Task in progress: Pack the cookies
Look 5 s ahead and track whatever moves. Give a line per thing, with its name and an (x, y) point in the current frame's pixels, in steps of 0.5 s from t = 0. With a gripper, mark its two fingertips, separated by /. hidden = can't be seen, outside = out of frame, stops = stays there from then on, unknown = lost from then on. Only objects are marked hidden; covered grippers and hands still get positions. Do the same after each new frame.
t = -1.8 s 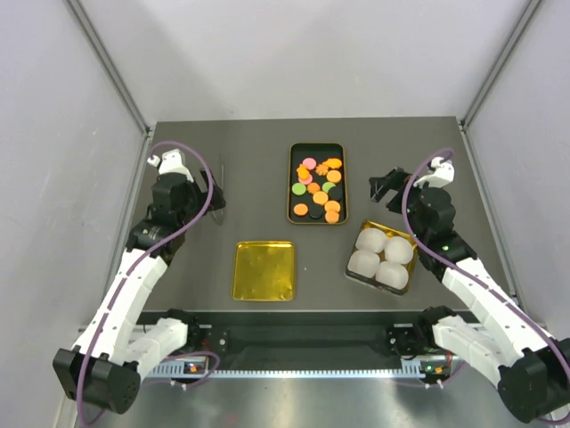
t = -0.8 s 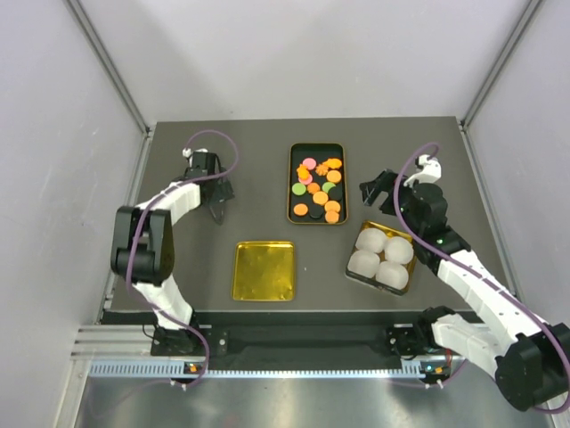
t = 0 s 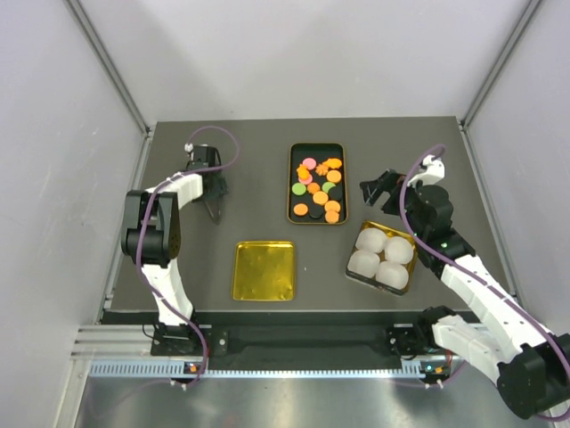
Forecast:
metal tongs: (215, 192) (224, 178) (240, 172) (277, 175) (294, 176) (298, 177) (300, 177) (300, 177) (300, 177) (297, 178) (299, 191)
orange fish-shaped cookie: (303, 171) (303, 171) (303, 171) (303, 171) hidden hidden hidden hidden hidden (305, 169) (313, 179)
robot's left gripper: (202, 199)/(220, 194) (208, 189)/(222, 185) (234, 185)/(246, 185) (277, 185)/(288, 187) (288, 185)/(300, 187) (287, 186)/(301, 188) (288, 187)/(302, 190) (289, 188)/(301, 190) (290, 186)/(300, 188) (287, 184)/(297, 186) (288, 197)/(298, 200)
robot's right gripper: (363, 182)/(390, 188) (358, 185)/(384, 190) (356, 186)/(382, 190) stops

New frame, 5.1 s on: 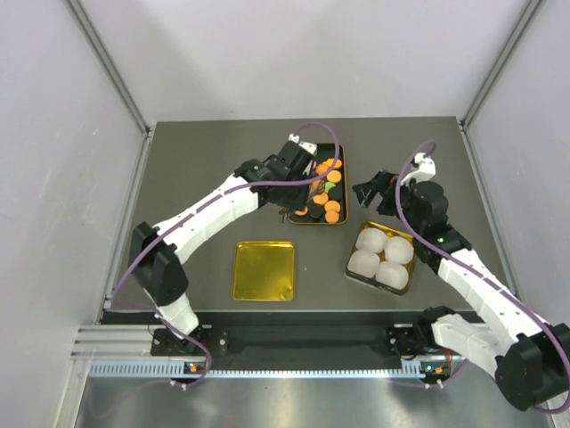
metal tongs: (302, 199) (327, 238) (343, 248) (346, 248) (347, 247) (348, 246) (349, 244) (349, 248) (350, 256) stops
orange fish-shaped cookie: (317, 185) (350, 224) (367, 235) (370, 236) (372, 238) (374, 246) stops
robot's left gripper: (293, 203)/(304, 206) (319, 237)/(328, 242) (334, 248)/(344, 254) (339, 250)/(348, 255) (339, 247)/(350, 254) (339, 245)/(352, 252) (341, 243)/(353, 251) (341, 255)/(354, 264) stops
robot's right gripper: (355, 186)/(381, 190) (369, 181)/(398, 187) (373, 184)/(403, 190) stops

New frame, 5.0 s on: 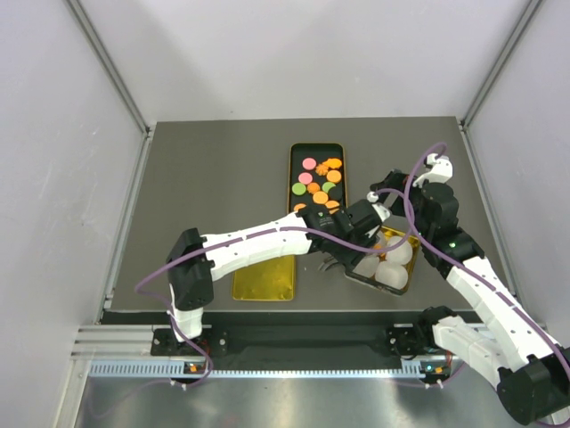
metal tongs: (352, 253) (354, 251) (354, 251) (351, 253) (351, 252) (328, 211) (311, 199) (314, 215) (316, 220) stops
robot's left gripper: (342, 252)/(354, 263) (342, 250)/(354, 261) (342, 249)/(354, 260) (338, 252)/(350, 263) (338, 250)/(350, 262) (319, 218)/(335, 227) (298, 204)/(314, 209) (300, 218)/(316, 225) (304, 223)/(319, 229) stops

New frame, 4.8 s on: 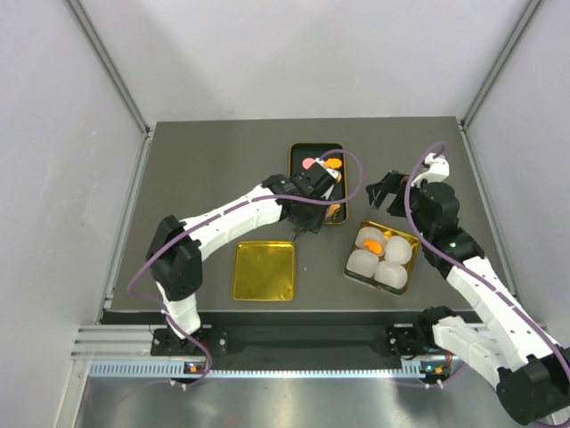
metal tongs: (315, 222) (315, 221) (315, 221) (315, 220) (315, 216) (334, 221) (357, 235) (364, 241) (366, 242) (369, 247) (370, 250)
round orange cookie: (331, 211) (331, 211) (331, 211) (331, 210) (331, 206) (354, 208) (379, 222) (385, 228) (386, 230) (389, 235) (391, 238)
robot's left gripper: (305, 224)/(316, 229) (305, 223)/(315, 228) (305, 223)/(314, 227) (305, 222)/(314, 226) (306, 218)/(315, 222) (326, 220)/(335, 225) (355, 240)/(364, 246) (358, 244)/(368, 249) (358, 243)/(368, 249) (360, 245)/(369, 252) (363, 250)/(371, 256)
robot's right gripper: (369, 186)/(398, 191) (369, 186)/(398, 191) (369, 186)/(398, 191) (369, 186)/(398, 191) (369, 186)/(398, 191) (372, 186)/(402, 192) (390, 179)/(422, 187) (395, 185)/(427, 194) (398, 186)/(431, 195) (405, 185)/(438, 196) (408, 179)/(441, 192)

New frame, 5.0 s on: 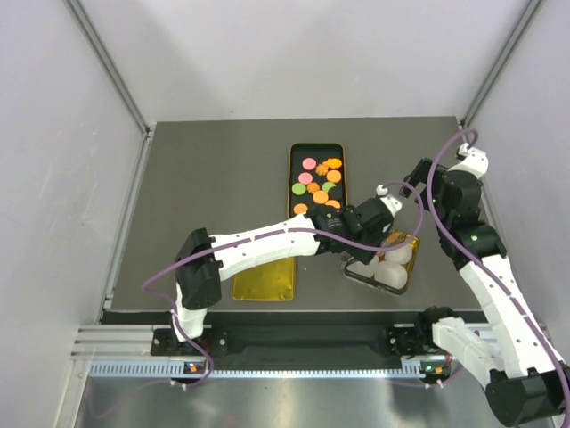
metal tongs: (370, 250) (370, 252) (372, 256) (372, 256) (359, 244) (310, 218) (293, 213) (291, 215) (291, 217) (290, 220) (288, 225)
round orange cookie: (391, 238) (392, 242) (393, 247) (394, 254) stops
robot's left gripper: (363, 250)/(372, 256) (365, 252)/(373, 258) (364, 255)/(374, 263) (363, 253)/(376, 265) (356, 242)/(369, 252) (294, 216)/(309, 221) (281, 217)/(295, 221) (279, 218)/(294, 222) (278, 221)/(292, 225) (279, 223)/(293, 228) (279, 228)/(292, 232)
robot's right gripper: (408, 178)/(441, 191) (412, 176)/(444, 191) (413, 176)/(445, 191) (412, 176)/(444, 191) (408, 175)/(439, 190) (401, 172)/(432, 186) (399, 172)/(429, 185) stops

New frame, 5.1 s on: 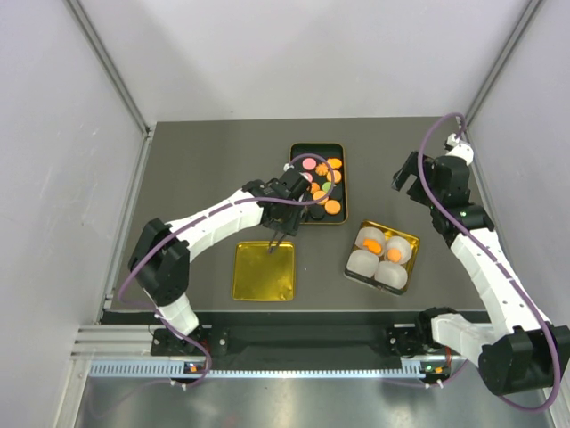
metal tongs: (288, 226) (288, 226) (291, 216) (304, 218) (329, 245) (339, 267) (338, 272) (341, 272) (339, 262) (329, 240) (301, 215)
round orange cookie: (300, 210) (300, 210) (305, 201) (321, 201) (353, 227) (368, 247) hidden hidden hidden (359, 268) (359, 268)
robot's left gripper: (278, 228)/(291, 233) (278, 229)/(290, 233) (282, 221)/(292, 224) (295, 220)/(305, 224) (327, 248)/(336, 255) (330, 266)/(339, 274) (330, 271)/(339, 279) (330, 271)/(342, 281) (331, 269)/(342, 279) (322, 240)/(333, 247) (293, 221)/(304, 226)

